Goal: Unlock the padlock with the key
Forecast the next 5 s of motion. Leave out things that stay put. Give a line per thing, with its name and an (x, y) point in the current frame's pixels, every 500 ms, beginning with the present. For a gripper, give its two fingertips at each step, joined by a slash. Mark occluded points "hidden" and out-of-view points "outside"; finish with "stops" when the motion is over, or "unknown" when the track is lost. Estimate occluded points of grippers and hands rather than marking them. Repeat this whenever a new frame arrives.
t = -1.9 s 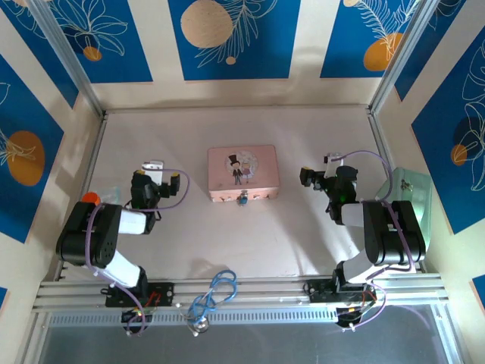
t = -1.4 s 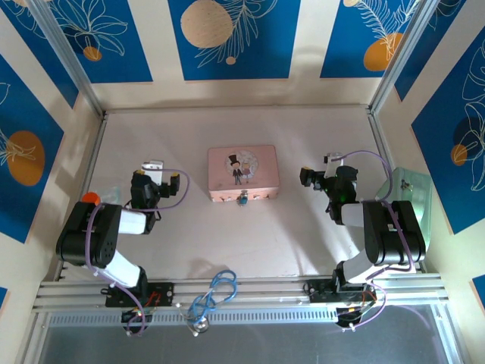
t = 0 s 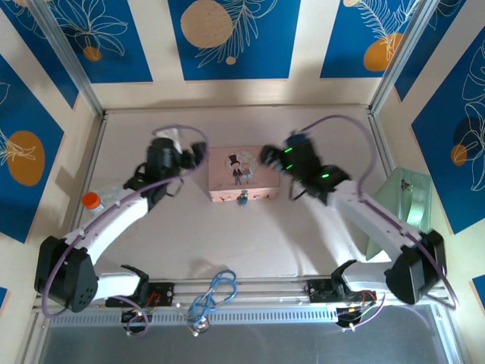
robot's left gripper: (179, 148)/(201, 144) (198, 190)/(216, 183) (207, 194)/(222, 184) (207, 192)/(222, 181) (206, 193)/(220, 182) (210, 197)/(223, 186) (213, 197)/(222, 190) (214, 198)/(222, 192) (213, 199)/(223, 192) (209, 206)/(220, 199) (218, 208)/(225, 205)
robot's right gripper: (268, 152)/(293, 160) (231, 195)/(254, 195) (241, 193)/(262, 195) (239, 205)/(259, 208) (237, 203)/(254, 204) (240, 201)/(253, 202) (240, 201)/(248, 202) (241, 200)/(249, 200) (241, 202)/(247, 202) (237, 204)/(242, 204) (237, 205)/(242, 205)

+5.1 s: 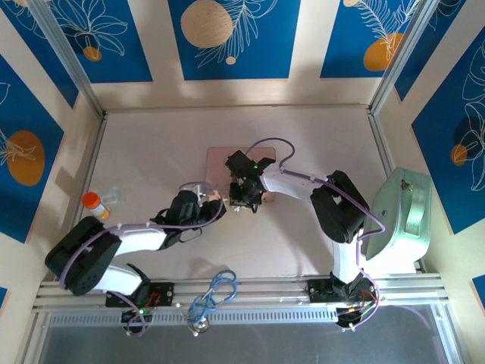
robot's left gripper: (220, 210)/(226, 207) (228, 212)/(232, 210) (233, 211)/(237, 209) (236, 210)/(238, 208) (238, 208)/(238, 208) (233, 211)/(238, 208) (236, 208)/(237, 207) (237, 207)/(237, 207) (240, 205)/(240, 205) stops
robot's right gripper: (237, 204)/(242, 205) (235, 202)/(241, 202) (235, 201)/(240, 202) (234, 201)/(240, 201) (234, 200)/(240, 201) (233, 200)/(239, 202) (233, 200)/(239, 201) (231, 198)/(245, 202) (234, 193)/(249, 198) stops

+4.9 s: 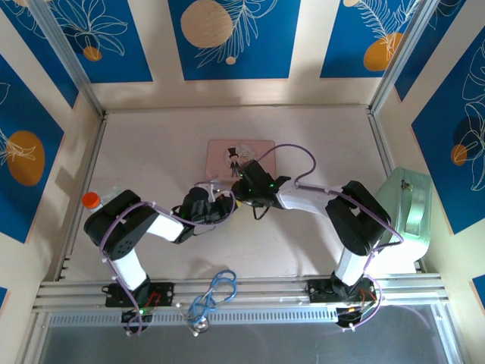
pink tin box: (240, 168) (240, 167) (240, 167) (240, 167) (240, 167) (240, 166) (239, 166) (242, 165) (237, 167) (227, 171) (227, 170)
small silver key: hidden hidden hidden hidden hidden hidden (236, 197) (239, 196) (235, 200) (228, 204) (226, 204)
robot's left gripper: (238, 203)/(238, 203) (239, 203)/(239, 203) (230, 204)/(234, 202) (232, 204)/(237, 201) (234, 202)/(238, 200) (237, 198)/(238, 198) (235, 200)/(235, 200) (241, 199)/(241, 199) (231, 195)/(250, 206) (187, 193)/(205, 191) (195, 191)/(209, 185)
robot's right gripper: (236, 193)/(246, 197) (238, 193)/(243, 195) (237, 193)/(241, 195) (239, 193)/(243, 195) (238, 193)/(242, 195) (239, 192)/(242, 194) (237, 194)/(240, 196) (240, 194)/(244, 196) (233, 197)/(236, 199) (228, 200)/(232, 202) (226, 200)/(229, 201)

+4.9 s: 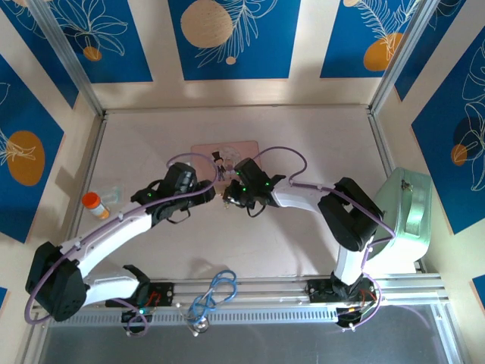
robot's left gripper: (194, 194)/(210, 189) (197, 188)/(210, 182) (195, 187)/(208, 181) (189, 185)/(204, 178) (189, 181)/(202, 176) (195, 180)/(205, 177) (197, 180)/(206, 177) (197, 179)/(206, 176) (197, 179)/(206, 176) (199, 176)/(207, 174) (195, 181)/(205, 178)
robot's right gripper: (227, 200)/(230, 201) (228, 203)/(237, 206) (229, 202)/(241, 203) (230, 205)/(242, 204) (234, 200)/(246, 201) (228, 200)/(240, 200) (226, 196)/(237, 196) (236, 199)/(240, 199) (236, 201)/(244, 200) (241, 194)/(245, 194) (241, 194)/(243, 195)

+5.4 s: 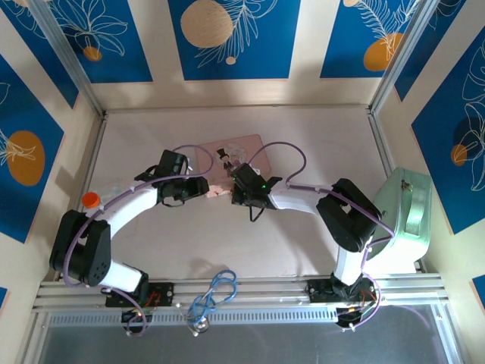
robot's right gripper: (240, 196)/(242, 196) (233, 193)/(235, 193) (229, 193)/(235, 193) (239, 196)/(252, 197) (234, 190)/(245, 192) (233, 190)/(244, 191) (232, 194)/(243, 194) (234, 192)/(245, 192) stops

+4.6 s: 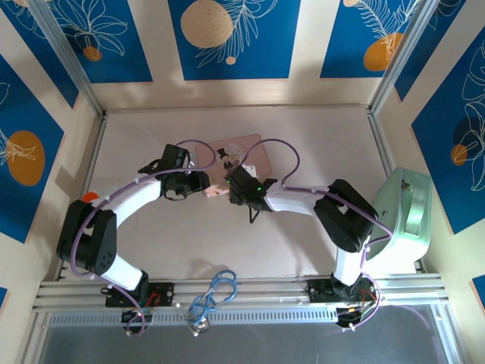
pink tin box: (233, 166) (233, 166) (232, 166) (231, 165) (230, 165) (238, 167) (244, 169) stops
robot's left gripper: (198, 188)/(207, 184) (198, 187)/(207, 184) (199, 187)/(207, 184) (199, 187)/(207, 184) (198, 187)/(206, 184) (198, 185)/(206, 182) (200, 181)/(208, 178) (196, 192)/(204, 188) (196, 178)/(206, 173) (206, 168)/(216, 164) (208, 172)/(216, 168)
robot's right gripper: (237, 193)/(248, 192) (236, 192)/(247, 191) (236, 190)/(246, 189) (237, 194)/(245, 193) (240, 193)/(243, 193) (240, 198)/(242, 198) (240, 203)/(242, 203) (241, 201)/(242, 201) (239, 200)/(251, 202) (237, 191)/(250, 193) (252, 187)/(264, 190)

